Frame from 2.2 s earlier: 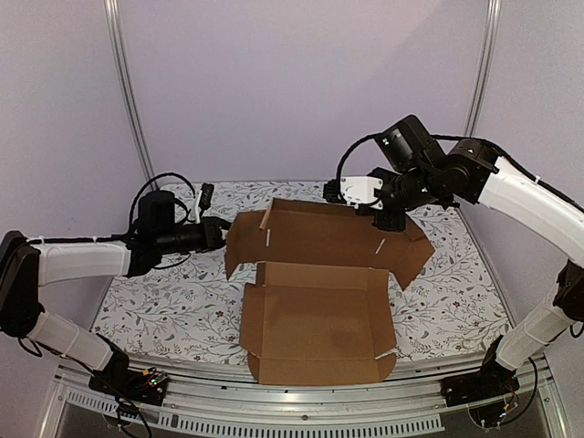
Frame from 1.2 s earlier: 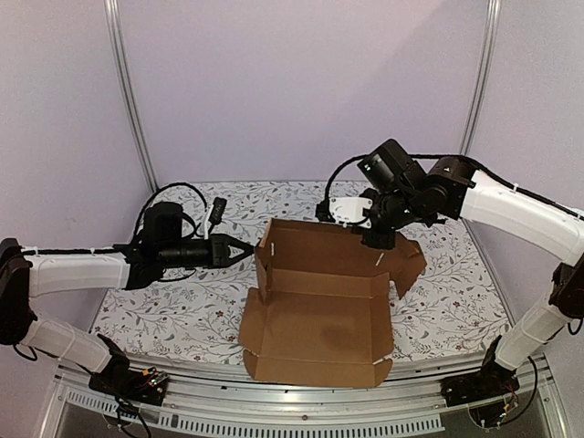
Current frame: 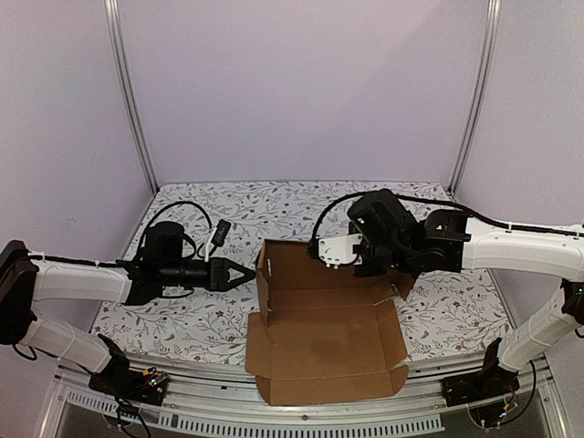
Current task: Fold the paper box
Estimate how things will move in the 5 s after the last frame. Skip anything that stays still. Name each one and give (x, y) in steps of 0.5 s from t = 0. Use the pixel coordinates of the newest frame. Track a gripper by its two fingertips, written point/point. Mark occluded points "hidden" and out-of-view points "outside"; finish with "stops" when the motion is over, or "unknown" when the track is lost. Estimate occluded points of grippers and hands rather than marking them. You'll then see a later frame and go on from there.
robot's left gripper: (251, 275)/(255, 275) (249, 282)/(253, 283) (248, 284)/(251, 286) (244, 276)/(246, 278) (245, 279)/(247, 281) (247, 287)/(251, 290) (248, 287)/(255, 293) (248, 284)/(258, 291) (260, 279)/(274, 288) (254, 272)/(271, 281) (257, 272)/(271, 279)
robot's right gripper: (346, 246)/(346, 245) (347, 246)/(347, 245) (347, 248)/(347, 248) (349, 248)/(349, 248) (345, 254)/(345, 254) (342, 256)/(342, 255) (340, 260)/(340, 260) (338, 263)/(338, 263) (338, 265)/(338, 264) (338, 269)/(338, 269) (339, 273)/(339, 272)

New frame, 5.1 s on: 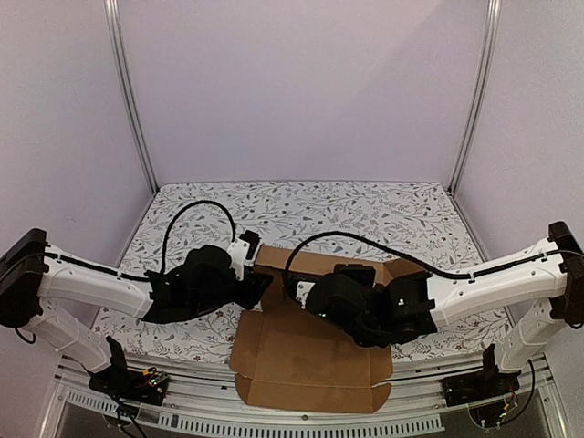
brown cardboard box: (318, 324) (315, 324) (305, 331) (318, 347) (321, 354) (322, 355) (322, 355) (324, 355) (326, 354) stops
robot's left gripper: (258, 272)/(272, 278) (261, 268)/(264, 270) (270, 265)/(272, 266) (290, 270)/(292, 271) (300, 275)/(301, 276) (300, 274)/(303, 276) (292, 277)/(301, 285) (298, 278)/(310, 287) (309, 280)/(314, 284) (309, 282)/(317, 290) (312, 287)/(320, 296)
robot's right gripper: (338, 273)/(338, 272) (336, 274)/(336, 273) (321, 301)/(327, 275) (320, 268)/(332, 245) (305, 252)/(305, 252) (299, 257)/(300, 257) (297, 259)/(297, 259) (299, 260)/(299, 260) (305, 261)/(305, 261) (310, 263)/(310, 263) (313, 263)/(314, 263)

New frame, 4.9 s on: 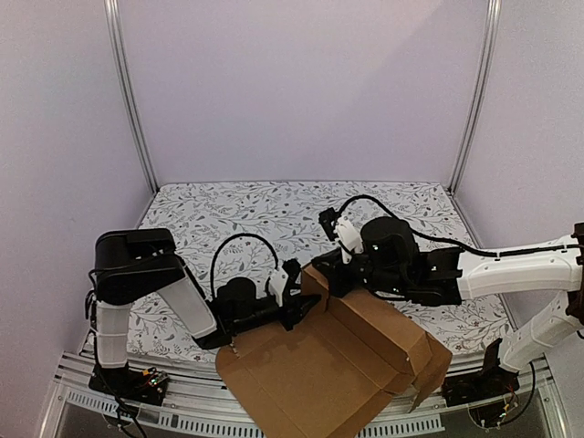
brown cardboard box: (329, 354) (331, 354) (329, 354) (325, 348) (321, 330) (317, 321) (315, 325) (314, 327) (314, 328) (316, 328) (319, 328)
robot's left gripper: (311, 287)/(319, 295) (321, 282)/(327, 289) (329, 282)/(329, 283) (329, 281)/(329, 281) (330, 253)/(330, 254) (329, 253)/(330, 254) (328, 261)/(328, 262) (327, 257)/(330, 262) (326, 259)/(331, 266) (325, 264)/(328, 267) (327, 264)/(328, 265)
robot's right gripper: (313, 263)/(313, 263) (317, 264)/(317, 264) (323, 262)/(323, 262) (329, 261)/(331, 259) (334, 241)/(335, 240) (335, 230)/(336, 230) (326, 233)/(326, 233) stops

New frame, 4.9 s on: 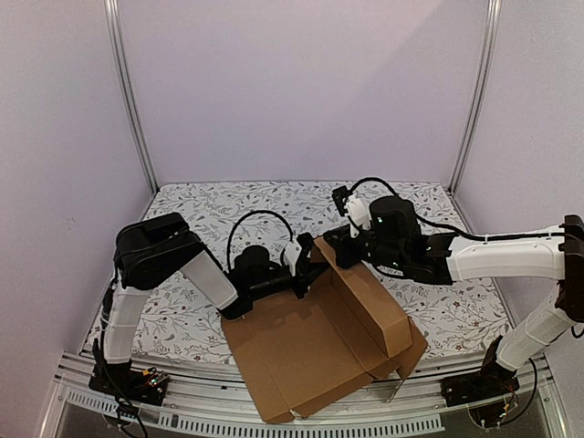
brown cardboard box: (319, 328) (319, 328) (321, 329) (319, 329) (320, 318) (321, 306) (312, 308) (307, 310) (308, 311) (310, 314) (312, 316)
robot's left gripper: (327, 264)/(328, 265) (324, 259)/(330, 267) (324, 257)/(329, 263) (328, 254)/(328, 255) (310, 250)/(311, 251) (294, 231)/(295, 232) (278, 233)/(279, 233) (252, 255)/(254, 255) (249, 262)/(250, 262) stops
robot's right gripper: (325, 236)/(325, 236) (325, 237)/(325, 237) (327, 238)/(327, 238) (327, 237)/(327, 237) (340, 240)/(345, 237) (383, 223)/(390, 219) (393, 222)/(400, 219) (388, 230)/(388, 230) (382, 236)/(382, 236) (367, 240)/(367, 240) (347, 236)/(347, 236)

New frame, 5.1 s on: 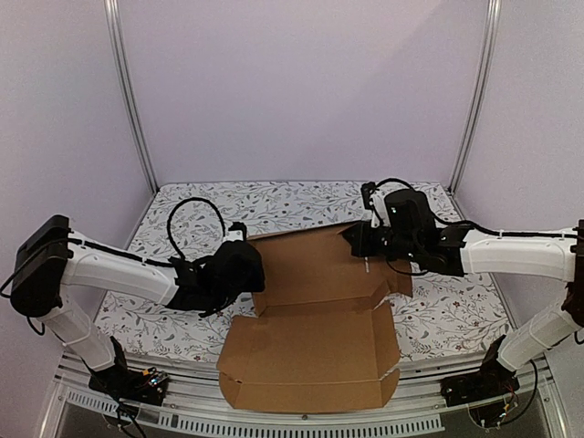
brown cardboard box: (313, 317) (317, 309) (321, 299) (322, 293) (322, 292) (321, 291) (322, 289) (322, 286) (320, 284) (318, 293) (318, 302)
robot's left gripper: (254, 265)/(255, 265) (264, 261)/(265, 260) (267, 250)/(268, 249) (272, 250)/(273, 250) (271, 253)/(272, 253) (274, 255)/(274, 255) (276, 255)/(277, 255) (278, 253)/(279, 253) (276, 253)/(277, 253) (277, 251)/(277, 251) (276, 249)/(277, 248)
robot's right gripper: (344, 234)/(344, 234) (350, 230)/(351, 230) (380, 229)/(380, 229) (403, 243)/(403, 243) (406, 249)/(406, 249) (408, 250)/(409, 250) (412, 249)/(413, 248) (415, 251)/(415, 251) (398, 257)/(398, 257) (378, 261)/(378, 261) (379, 280)/(379, 280)

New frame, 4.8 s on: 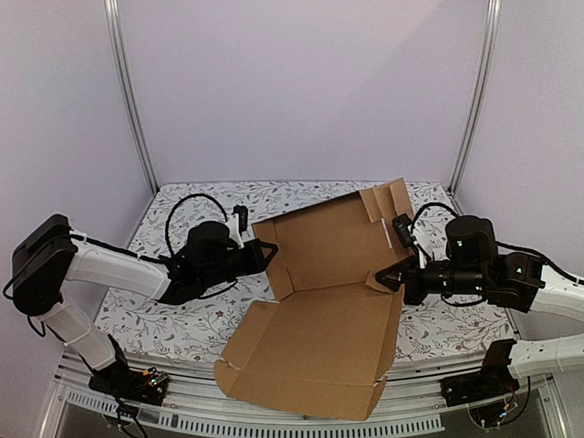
brown cardboard box: (318, 303) (316, 299) (307, 301) (293, 306) (286, 310) (284, 309) (283, 304) (285, 299) (290, 298) (298, 298) (303, 299)
robot's left gripper: (275, 248)/(276, 248) (271, 246)/(272, 246) (255, 236)/(257, 236) (244, 237)/(245, 237) (244, 234)/(245, 234) (238, 232)/(240, 233) (227, 234)/(228, 234) (226, 233)/(227, 233) (228, 234)/(229, 234) (235, 236)/(235, 236) (239, 237)/(240, 237)
robot's right gripper: (377, 276)/(377, 276) (393, 270)/(394, 268) (412, 259)/(419, 252) (419, 242)/(431, 230) (393, 264)/(399, 251) (398, 269)/(402, 257) (386, 285)/(389, 281) (345, 294)/(345, 294) (365, 305)/(365, 305) (369, 307)/(369, 307) (375, 306)/(375, 306)

